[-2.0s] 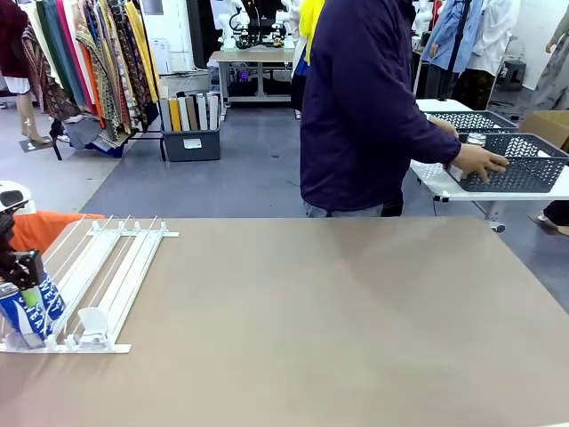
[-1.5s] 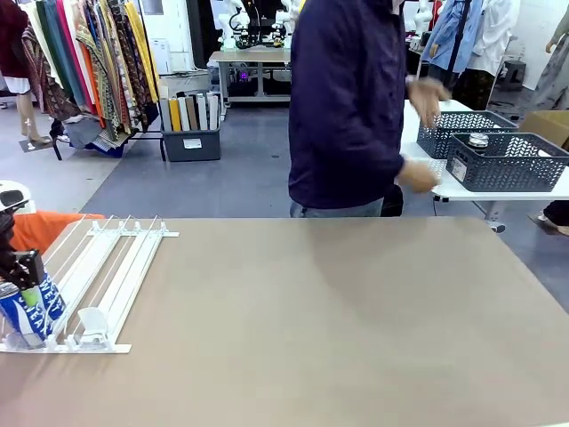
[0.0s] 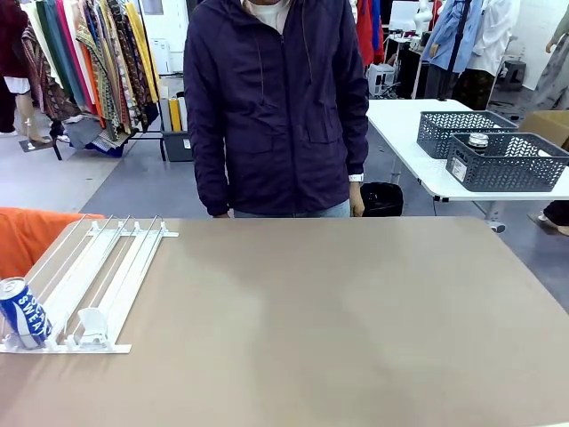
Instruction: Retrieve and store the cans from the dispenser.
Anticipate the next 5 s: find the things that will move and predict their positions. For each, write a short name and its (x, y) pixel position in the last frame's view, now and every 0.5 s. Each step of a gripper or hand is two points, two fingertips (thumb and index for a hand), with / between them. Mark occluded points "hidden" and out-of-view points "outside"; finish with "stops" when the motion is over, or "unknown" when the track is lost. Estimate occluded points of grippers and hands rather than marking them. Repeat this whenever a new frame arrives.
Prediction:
blue Pocari Sweat can: hidden (91, 244) (249, 261) (281, 292) (281, 294) stops
dark gray perforated plastic basket: (466, 134) (466, 134) (466, 134) (466, 134) (469, 124) (532, 93) (452, 226) (466, 255) (471, 266) stops
human hand on the left: (229, 223)/(225, 234) (236, 226)/(233, 238) (323, 216)/(318, 227) (417, 147)/(418, 157) (457, 121)/(462, 129) (492, 96)/(496, 108) (395, 172)/(391, 196) (403, 193)/(399, 220) (348, 194)/(349, 210) (257, 214)/(252, 226) (242, 221)/(237, 233)
human hand with wristwatch on the right: (353, 211)/(358, 216) (352, 206)/(352, 213) (388, 155)/(394, 151) (415, 119)/(424, 115) outside (474, 85)/(487, 82) (449, 174)/(466, 175) (464, 202)/(476, 198) (424, 195)/(439, 201) (357, 213)/(363, 220) (344, 217)/(350, 227)
robot's left gripper: outside (104, 237)/(71, 230) (283, 258)/(259, 246) (290, 301)/(270, 287) (290, 296)/(269, 282) (301, 282)/(264, 261) (252, 241)/(210, 237) (27, 192)/(39, 230) outside/(17, 231) stops

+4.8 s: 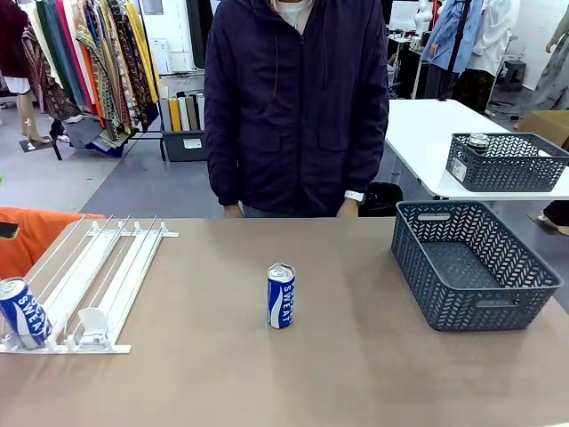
blue Pocari Sweat can: (281, 297) (281, 297) (281, 297) (281, 297) (312, 267) (408, 235) (460, 231) (462, 236) stops
human hand on the left: (242, 219)/(237, 230) (242, 224)/(237, 236) (270, 227)/(259, 244) (298, 244)/(270, 269) (334, 247)/(306, 277) (425, 218)/(424, 237) (471, 211)/(479, 225) (433, 202)/(439, 214) (309, 196)/(307, 206) (237, 218)/(232, 229) (232, 220)/(228, 230)
human hand with wristwatch on the right: (339, 217)/(345, 227) (352, 217)/(358, 227) (363, 217)/(369, 226) (374, 216)/(381, 226) (386, 216)/(392, 226) outside outside outside (367, 216)/(373, 226) (344, 215)/(351, 225) (343, 216)/(350, 226)
robot's left gripper: outside/(16, 229) outside/(16, 229) (2, 189)/(18, 230) outside outside outside (10, 292)/outside (24, 304)/outside (38, 309)/(1, 305) (39, 312)/(4, 308) (32, 310)/(9, 308)

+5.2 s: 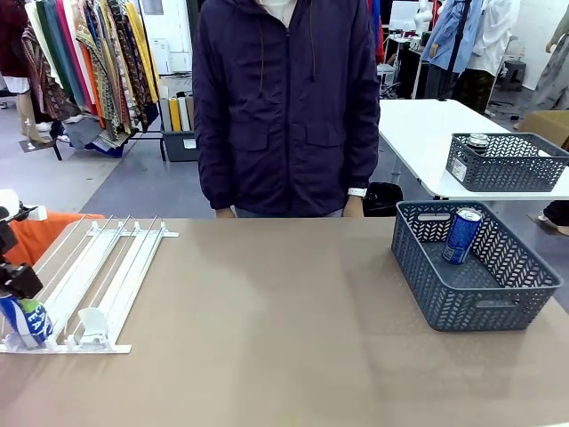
blue Pocari Sweat can: (25, 313) (11, 291) hidden hidden (1, 261) (185, 270) (294, 269) (295, 269) (296, 269) (284, 278) (286, 290)
human hand on the left: (235, 221)/(230, 231) (235, 220)/(230, 231) (247, 220)/(242, 230) (267, 219)/(262, 229) (279, 217)/(274, 228) (272, 216)/(267, 227) (247, 217)/(242, 228) stops
human hand with wristwatch on the right: (344, 216)/(350, 226) (343, 215)/(350, 225) (355, 215)/(361, 226) (374, 216)/(380, 227) (385, 217)/(391, 227) (379, 216)/(384, 227) (357, 212)/(363, 219) (357, 213)/(363, 221) (357, 214)/(364, 223) (362, 215)/(367, 224) (365, 214)/(371, 224)
robot's left gripper: (32, 310)/(9, 308) (19, 291)/outside outside outside outside (199, 266)/(173, 257) (312, 267)/(282, 264) (313, 265)/(284, 263) (313, 266)/(284, 263) (299, 276)/(272, 273) (301, 285)/(276, 283)

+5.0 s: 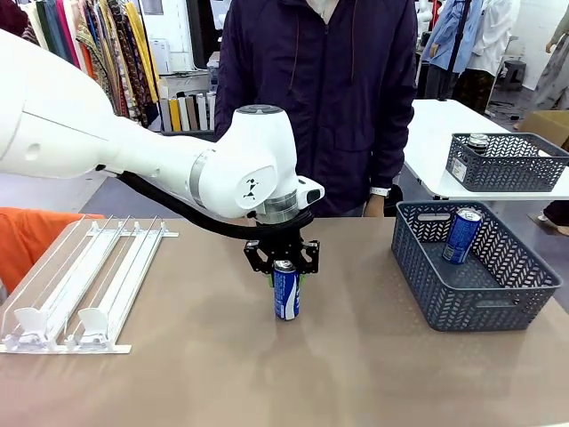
blue Pocari Sweat can: (286, 290) (290, 289) (292, 288) (292, 288) (292, 288) (302, 280) (404, 206) (435, 224) (437, 236) stops
human hand on the left: (244, 218)/(239, 229) (238, 216)/(233, 227) (246, 216)/(239, 227) (273, 218)/(262, 228) (305, 257)/(277, 272) (322, 266)/(302, 283) (405, 180)/(414, 201) (444, 198)/(448, 211) (400, 195)/(398, 205) (280, 207)/(273, 215) (255, 219)/(249, 229)
human hand with wristwatch on the right: (365, 214)/(371, 224) (365, 214)/(371, 224) (365, 214)/(371, 224) (365, 213)/(372, 222) (374, 212)/(381, 220) (381, 212)/(387, 220) outside outside outside (362, 213)/(368, 222) (363, 213)/(369, 222)
robot's left gripper: (301, 285)/(276, 283) (313, 278)/(274, 276) (310, 260)/(268, 259) (296, 218)/(258, 225) (296, 218)/(258, 225) (296, 205)/(259, 216) (158, 141)/(130, 174) (9, 141)/(21, 196) (14, 135)/(25, 190) stops

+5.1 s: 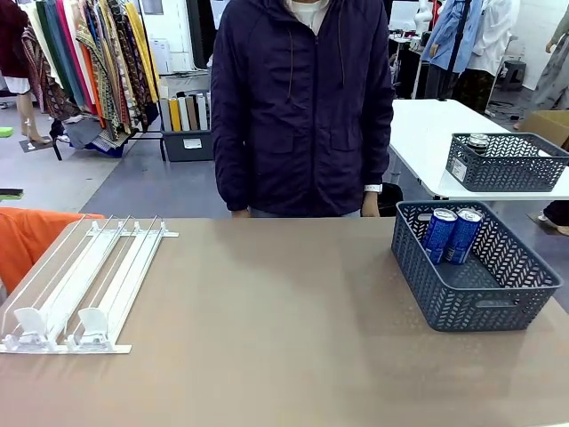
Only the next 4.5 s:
blue Pocari Sweat can: (462, 236) (462, 236) (464, 222) (483, 152) (509, 78) hidden hidden (455, 133) stops
blue Pocari Sweat can: (437, 236) (437, 236) (440, 222) (469, 155) (507, 84) hidden hidden (455, 136) stops
dark gray perforated plastic basket: (471, 266) (471, 266) (475, 248) (501, 166) (516, 96) (477, 128) (470, 135) stops
human hand on the left: (250, 222)/(244, 232) (329, 199)/(326, 207) (397, 190)/(399, 211) (456, 140)/(460, 154) (504, 88)/(506, 97) (472, 118)/(476, 126) (420, 153)/(421, 160) (363, 188)/(360, 197) outside outside
human hand with wristwatch on the right: (363, 213)/(369, 222) (425, 198)/(442, 201) (460, 189)/(485, 193) (457, 130)/(473, 125) (461, 66)/(477, 61) outside outside (398, 165)/(403, 181) (379, 186)/(384, 200) (354, 211)/(360, 222)

